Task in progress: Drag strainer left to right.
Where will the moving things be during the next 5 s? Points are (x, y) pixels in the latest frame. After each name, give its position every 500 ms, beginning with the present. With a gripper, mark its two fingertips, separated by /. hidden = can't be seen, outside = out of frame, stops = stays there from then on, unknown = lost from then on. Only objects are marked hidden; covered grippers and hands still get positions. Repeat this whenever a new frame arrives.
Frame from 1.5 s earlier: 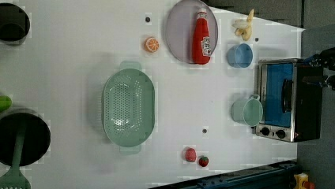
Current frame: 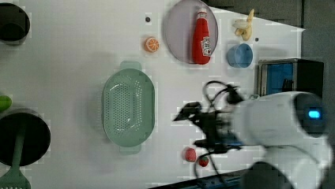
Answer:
green strainer: (129, 108) (129, 108) (134, 108) (141, 107) (147, 102) (160, 96) (178, 96) (195, 97) (213, 97) (225, 98) (227, 99)
black robot gripper: (173, 120)/(194, 144) (152, 101)/(162, 126) (140, 92)/(145, 119) (142, 94)/(146, 119) (149, 88)/(152, 112) (164, 82)/(164, 106) (179, 84)/(178, 107) (195, 85)/(195, 108) (214, 86)/(213, 108) (226, 89)/(226, 109) (231, 91)/(236, 111)

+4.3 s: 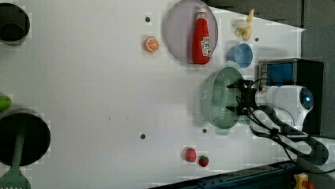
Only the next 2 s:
black robot gripper: (227, 87)/(226, 108) (225, 91)/(228, 111) (242, 90)/(251, 111) (310, 94)/(322, 119) outside

